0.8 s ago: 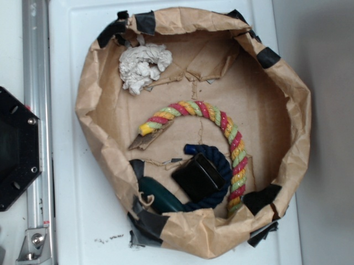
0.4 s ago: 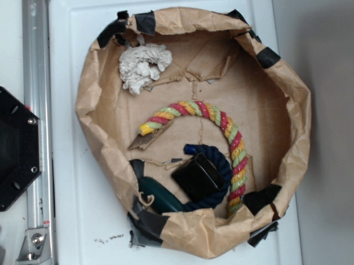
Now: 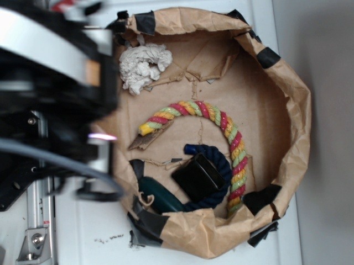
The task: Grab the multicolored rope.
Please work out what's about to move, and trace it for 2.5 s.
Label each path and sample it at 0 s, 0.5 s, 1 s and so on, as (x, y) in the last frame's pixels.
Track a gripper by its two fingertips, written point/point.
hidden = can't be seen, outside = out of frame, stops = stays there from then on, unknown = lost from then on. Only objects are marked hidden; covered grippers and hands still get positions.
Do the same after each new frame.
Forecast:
black box: (198, 178) (198, 178) (192, 179) (192, 177) stops
robot gripper: (102, 86)/(100, 146) (185, 95)/(180, 149) (208, 100)/(197, 151) (212, 96)/(196, 145) (219, 97)/(200, 139) (212, 108)/(206, 121)

